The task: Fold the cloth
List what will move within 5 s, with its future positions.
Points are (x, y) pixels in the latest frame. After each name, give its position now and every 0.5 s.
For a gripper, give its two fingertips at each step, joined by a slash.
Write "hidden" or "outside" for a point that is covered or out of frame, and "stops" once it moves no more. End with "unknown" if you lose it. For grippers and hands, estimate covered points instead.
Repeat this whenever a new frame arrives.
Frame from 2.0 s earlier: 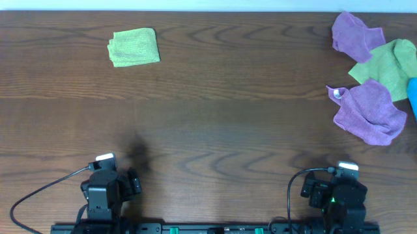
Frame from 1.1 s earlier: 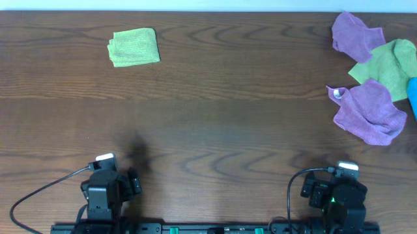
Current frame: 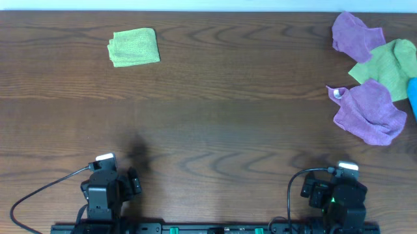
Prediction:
purple cloth: (369, 112) (369, 112) (369, 112) (369, 112) (369, 112) (369, 112) (369, 112) (369, 112) (369, 112) (369, 112) (356, 106)
robot's right gripper: (312, 171)/(348, 178) (312, 171)/(348, 178) (293, 164)/(326, 166) (313, 156)/(343, 170) (342, 136)/(377, 160) (353, 153)/(382, 182) (374, 132)/(389, 164) (366, 120)/(373, 148) (376, 122)/(379, 141) (380, 130)/(380, 130) (366, 104)/(366, 104)

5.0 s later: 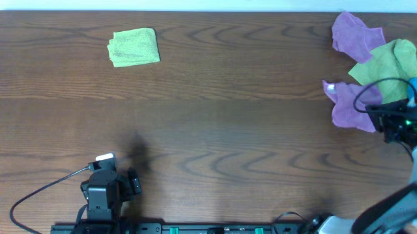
purple cloth: (356, 106) (259, 72) (278, 110) (235, 122) (247, 70) (240, 120) stops
robot's right gripper: (366, 104)/(366, 104) (266, 76)/(266, 76) (264, 100)/(264, 100) (251, 106)/(251, 106) (263, 46)/(263, 46) (224, 105)/(256, 93) (244, 127)/(277, 124) (256, 129)/(277, 130) (256, 110)/(271, 112) (253, 100)/(263, 105) (246, 102)/(256, 108)

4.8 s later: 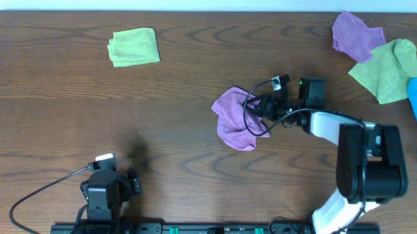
purple cloth: (240, 118) (240, 118) (240, 118) (241, 118) (241, 118) (242, 109) (250, 85) (249, 78) (233, 97) (239, 107) (228, 105)
robot's left gripper: (98, 177)/(130, 170) (98, 177)/(130, 170) (98, 177)/(130, 170) (98, 177)/(130, 170) (98, 177)/(130, 170) (98, 177)/(130, 170) (98, 177)/(130, 170) (98, 177)/(130, 170) (98, 177)/(130, 170) (116, 162)/(143, 153) (152, 170)/(169, 161)
robot's right gripper: (245, 104)/(255, 108) (250, 97)/(260, 103) (252, 102)/(264, 109) (247, 103)/(256, 107) (255, 103)/(256, 104) (254, 96)/(254, 96) (268, 32)/(268, 32) (235, 63)/(235, 63) (249, 56)/(249, 56) (247, 70)/(247, 70) (234, 63)/(234, 63)

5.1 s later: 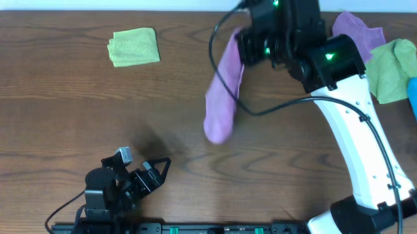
purple cloth: (224, 89) (244, 77) (240, 82) stops
robot's left gripper: (153, 170)/(169, 160) (153, 171)/(168, 160) (158, 173)/(172, 163) (184, 170)/(198, 163) (187, 148)/(210, 139) (208, 126)/(230, 112) (212, 137)/(228, 114) (217, 135)/(229, 112) (221, 122)/(234, 101) (217, 122)/(231, 101) (221, 113)/(229, 100)
robot's right gripper: (237, 31)/(237, 31) (225, 89)/(252, 72) (231, 93)/(270, 82) (267, 84)/(297, 83) (262, 84)/(290, 81) (263, 93)/(282, 93) (265, 87)/(283, 85) (266, 85)/(284, 83) stops

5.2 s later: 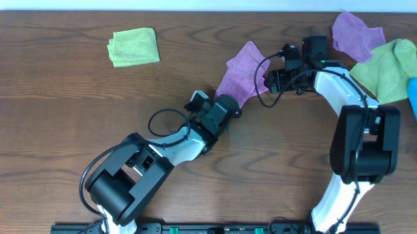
purple cloth: (241, 80) (243, 75) (236, 74) (231, 75) stops
robot's left gripper: (226, 106)/(227, 105) (225, 85)/(225, 85) (208, 59)/(208, 59) stops
robot's right gripper: (266, 83)/(283, 81) (265, 83)/(281, 81) (252, 86)/(268, 84) (248, 81)/(266, 80) (252, 76)/(268, 80) (250, 76)/(263, 80) (249, 80)/(249, 80) (248, 84)/(251, 86) (236, 79)/(252, 84) (250, 71)/(260, 76) (254, 77)/(258, 79)

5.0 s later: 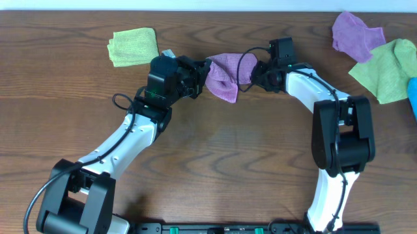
purple cloth: (229, 74) (229, 74) (238, 74) (245, 80) (241, 76) (237, 69) (237, 68) (237, 67) (230, 72) (218, 64) (215, 50)
robot's left gripper: (210, 61)/(210, 60) (210, 62)/(211, 61) (213, 70)/(214, 70) (204, 87)/(204, 86) (211, 92)/(211, 91) (190, 58)/(190, 57) (198, 86)/(198, 86) (186, 58)/(186, 58) (169, 62)/(169, 62) (158, 63)/(159, 63) (156, 67)/(157, 67)
robot's right gripper: (254, 77)/(258, 79) (255, 77)/(255, 77) (273, 58)/(273, 58) (279, 63)/(279, 63) (281, 59)/(281, 59) (284, 51)/(284, 51) (274, 61)/(274, 61) (274, 35)/(274, 35) (280, 43)/(280, 43) (274, 30)/(274, 30) (278, 52)/(278, 52)

